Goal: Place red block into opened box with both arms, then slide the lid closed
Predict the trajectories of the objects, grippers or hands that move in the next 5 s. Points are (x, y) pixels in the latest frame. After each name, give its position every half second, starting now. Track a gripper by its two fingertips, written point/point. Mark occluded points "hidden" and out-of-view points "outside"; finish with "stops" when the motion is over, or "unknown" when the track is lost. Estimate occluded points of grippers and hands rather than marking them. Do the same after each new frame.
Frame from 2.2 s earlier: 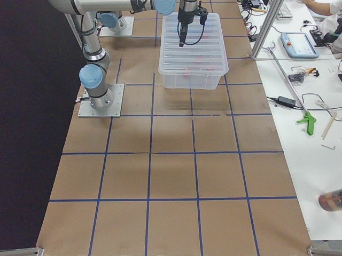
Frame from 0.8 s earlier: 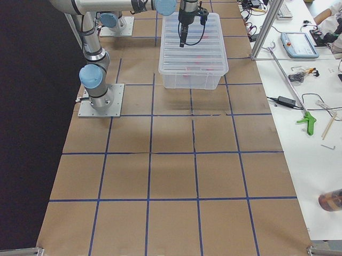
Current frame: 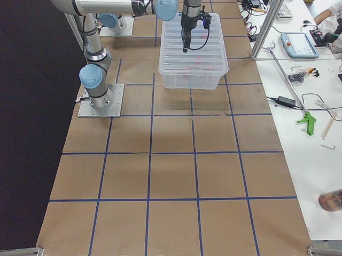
clear ribbed plastic lid: (193, 42) (193, 42) (193, 42) (193, 43) (194, 45) (194, 49) (194, 53) (194, 58) (194, 63) (194, 67) (194, 67)
robot's left gripper: outside outside outside outside outside outside outside outside (190, 4)/(179, 3) (191, 10)/(181, 9) (191, 18)/(181, 17)
robot's right gripper: (184, 42)/(185, 53) (188, 54)/(190, 66) (190, 67)/(192, 79) (189, 72)/(191, 84) (189, 77)/(192, 88) (191, 83)/(194, 95) (192, 87)/(195, 99) (192, 93)/(195, 106) (190, 101)/(193, 115) (191, 101)/(194, 115) (196, 82)/(196, 95)

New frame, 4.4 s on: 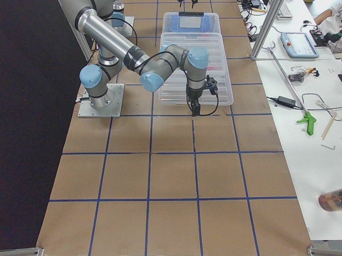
robot's left gripper: (191, 8)/(180, 7) (191, 17)/(181, 16) (190, 21)/(181, 20) (188, 21)/(184, 21) (191, 11)/(186, 11) (188, 1)/(183, 1) (190, 5)/(185, 4) (188, 13)/(184, 13) (190, 27)/(185, 27) (189, 37)/(185, 37) (189, 41)/(185, 41)
robot's right gripper: (191, 102)/(194, 115) (195, 88)/(196, 101) (196, 57)/(195, 69) (190, 35)/(188, 45) (184, 29)/(182, 39) (184, 29)/(182, 39) (184, 27)/(183, 37) (184, 28)/(183, 38) (184, 29)/(183, 39) (185, 30)/(183, 40) (186, 32)/(184, 42)

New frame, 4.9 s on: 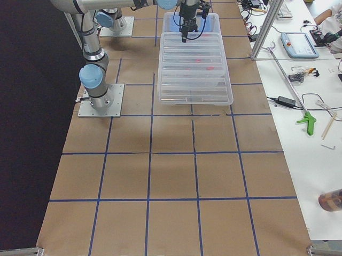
clear ribbed plastic lid: (194, 67) (194, 67) (194, 67) (194, 67) (194, 67) (194, 67) (194, 67) (194, 67) (194, 63) (194, 59) (194, 54)
robot's left gripper: (189, 41)/(185, 41) (191, 40)/(184, 40) (190, 23)/(178, 23) (186, 2)/(173, 2) outside outside outside stops
robot's right gripper: (186, 32)/(184, 42) (187, 32)/(185, 42) (187, 34)/(185, 44) (192, 50)/(193, 62) (197, 81)/(198, 95) (196, 107)/(198, 122) (192, 113)/(192, 128) (187, 109)/(187, 123) (186, 104)/(185, 118) (187, 98)/(187, 111) (189, 90)/(188, 103)

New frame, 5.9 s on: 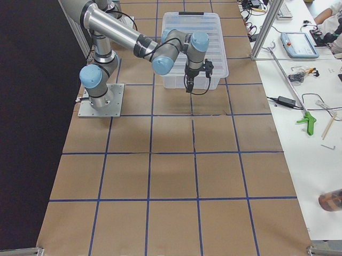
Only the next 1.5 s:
robot's right gripper: (188, 79)/(188, 91) (189, 74)/(188, 87) (192, 64)/(192, 76) (191, 37)/(189, 49)

